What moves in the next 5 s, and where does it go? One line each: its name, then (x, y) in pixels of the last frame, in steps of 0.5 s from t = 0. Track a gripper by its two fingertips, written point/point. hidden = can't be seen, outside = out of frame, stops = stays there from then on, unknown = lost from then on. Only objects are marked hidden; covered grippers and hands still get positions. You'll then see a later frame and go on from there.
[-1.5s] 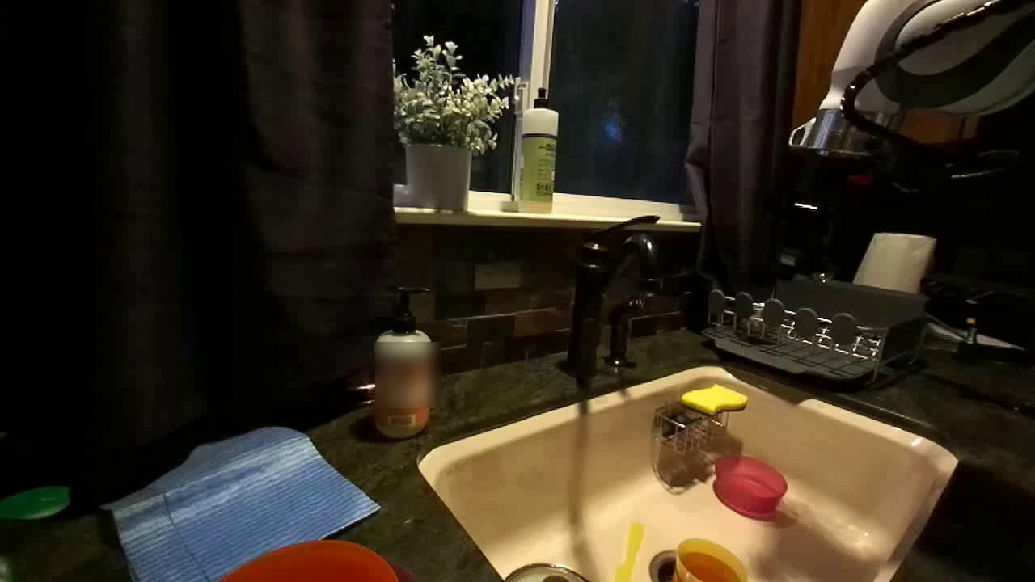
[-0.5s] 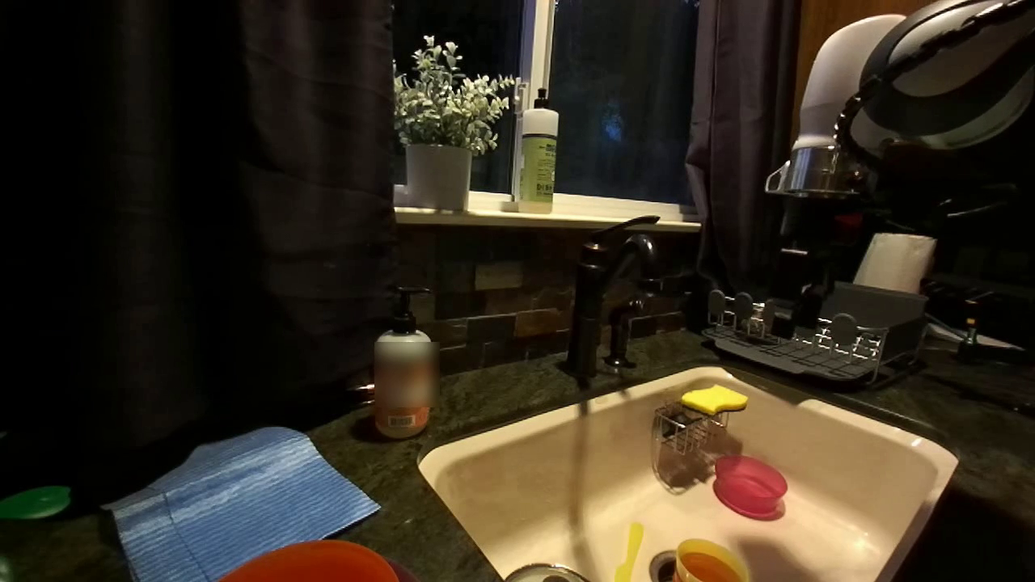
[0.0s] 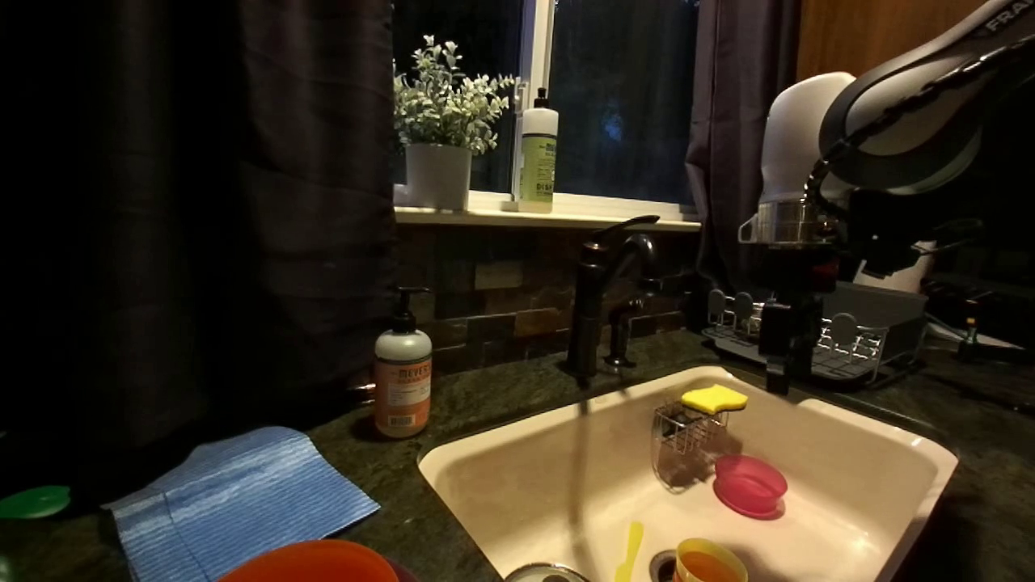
yellow plastic cup: (708, 571) (708, 571) (708, 571) (708, 571) (708, 571) (708, 571) (710, 571) (719, 574) (710, 569) (700, 565) (692, 558)
gripper: (799, 376)/(780, 393) (799, 393)/(780, 411) (810, 420)/(793, 441) (798, 467)/(783, 496) (760, 493)/(742, 524) (753, 516)/(734, 549) (744, 540)/(733, 558) (736, 555)/(735, 557) (723, 552)/(722, 553) (714, 553)/(713, 554) (715, 535)/(714, 536)

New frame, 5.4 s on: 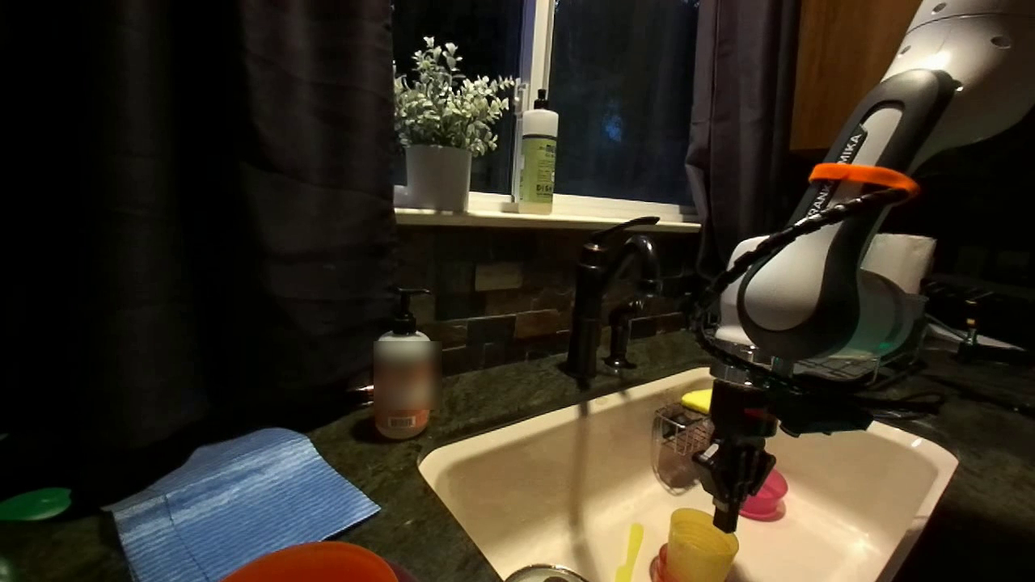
yellow plastic cup: (699, 551) (696, 536) (695, 508) (695, 480) (700, 448) (718, 404) (737, 361) (751, 332) (752, 331) (755, 297) (780, 248)
gripper: (725, 527)/(723, 527) (724, 510)/(722, 510) (714, 486)/(712, 486) (723, 437)/(721, 437) (725, 428)/(723, 429) (731, 383)/(729, 384) (762, 343)/(760, 344) (781, 307)/(779, 307) (781, 309)/(779, 309) (783, 280)/(781, 280) (806, 226)/(804, 226)

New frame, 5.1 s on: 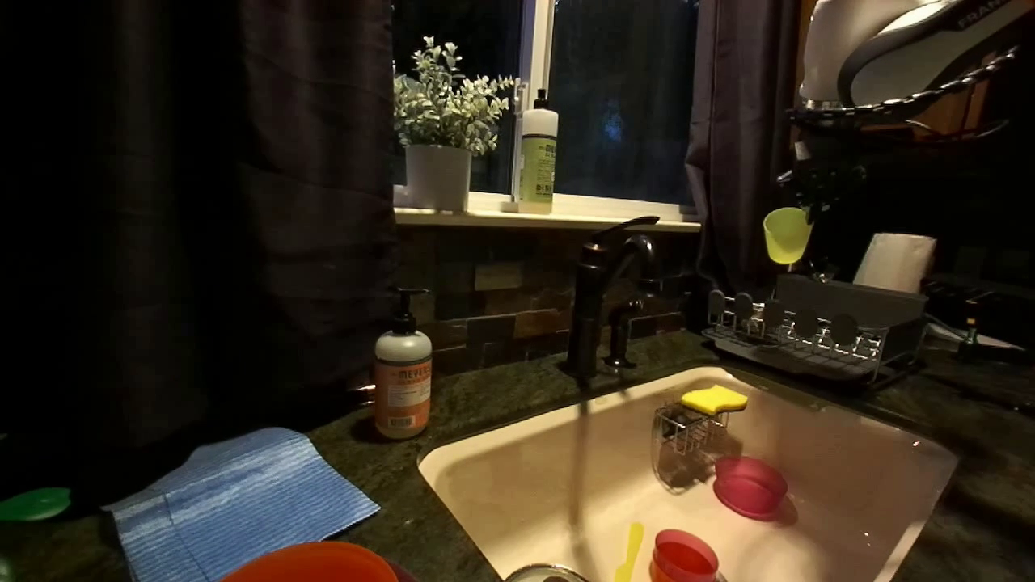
yellow plastic cup: (788, 234) (832, 249) (847, 271) (845, 296) (844, 322) (827, 328) (813, 330) (816, 330) (817, 330) (817, 330) hidden
gripper: (815, 220)/(813, 220) (866, 228)/(863, 228) (878, 253)/(876, 253) (880, 279)/(878, 279) (878, 290)/(872, 290) (889, 283)/(848, 283) (863, 268)/(804, 266) (859, 284)/(797, 280) (849, 312)/(792, 309) (849, 313)/(792, 309) (844, 348)/(794, 341)

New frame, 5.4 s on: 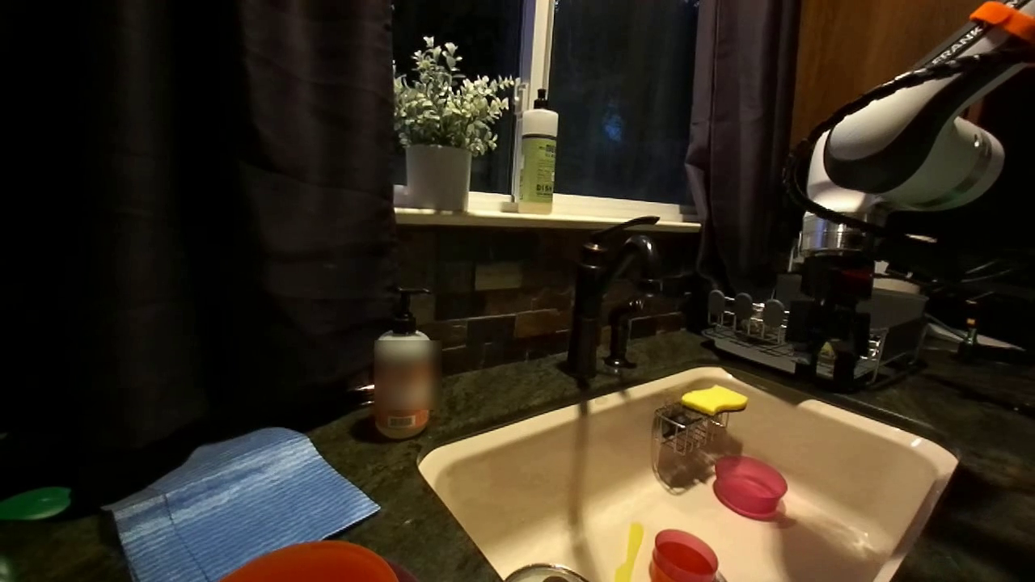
gripper: (842, 386)/(808, 384) (820, 396)/(794, 400) (822, 442)/(805, 449) (801, 484)/(785, 502) (771, 504)/(758, 530) (744, 512)/(729, 540) (727, 536)/(719, 552) (721, 536)/(712, 551) (712, 537)/(708, 543) (711, 523)/(696, 545) (697, 520)/(676, 545)

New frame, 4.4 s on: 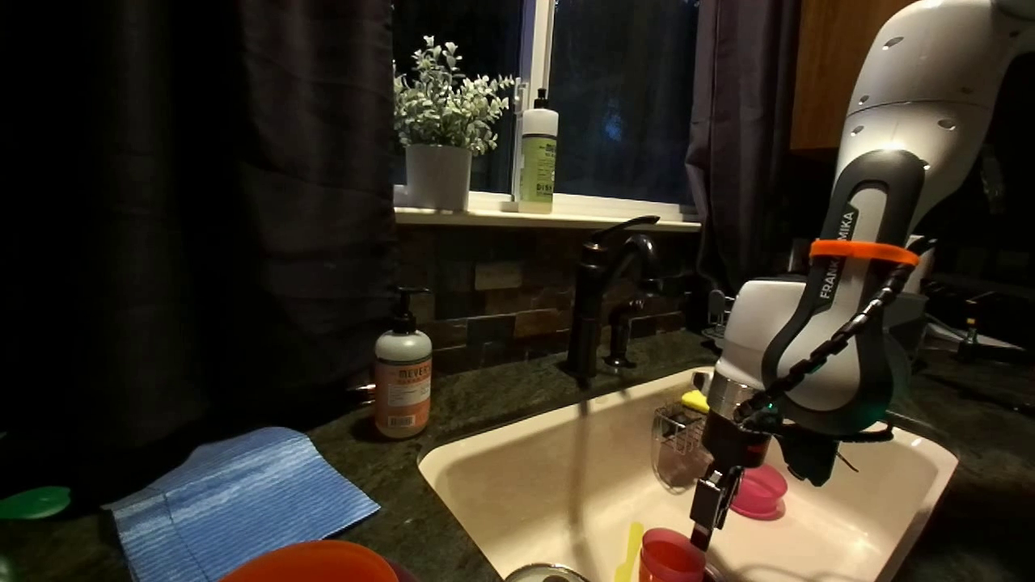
pink plastic cup: (671, 564) (671, 564) (671, 564) (654, 557) (632, 548) (645, 542) (659, 521) (667, 499) (705, 435) (775, 369) (789, 351)
orange plastic cup: (670, 576) (670, 576) (670, 576) (654, 570) (632, 563) (643, 561) (653, 567) stops
gripper: (713, 526)/(700, 545) (701, 519)/(680, 545) (680, 533)/(669, 546) (666, 532)/(665, 533) (645, 522)/(644, 523) (653, 514)/(652, 515) (668, 484)/(667, 485) (672, 469)/(671, 471) (709, 406)/(708, 407) (790, 334)/(788, 336) (801, 317)/(799, 318)

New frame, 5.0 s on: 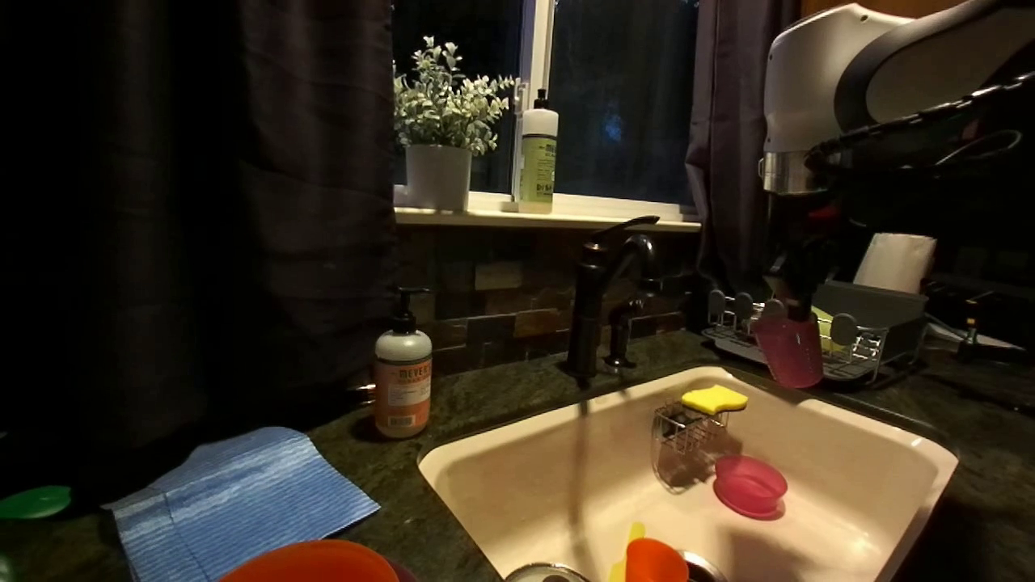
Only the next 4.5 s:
pink plastic cup: (789, 351) (801, 306) (822, 270) (826, 257) (822, 254) (814, 255) (813, 267) (801, 282) (794, 293) (806, 290)
gripper: (801, 317)/(799, 318) (814, 278)/(812, 279) (846, 239)/(844, 239) (848, 234)/(845, 235) (856, 225)/(853, 226) (836, 233)/(834, 233) (840, 248)/(838, 249) (827, 265)/(825, 265) (820, 280)/(818, 280) (835, 272)/(833, 272)

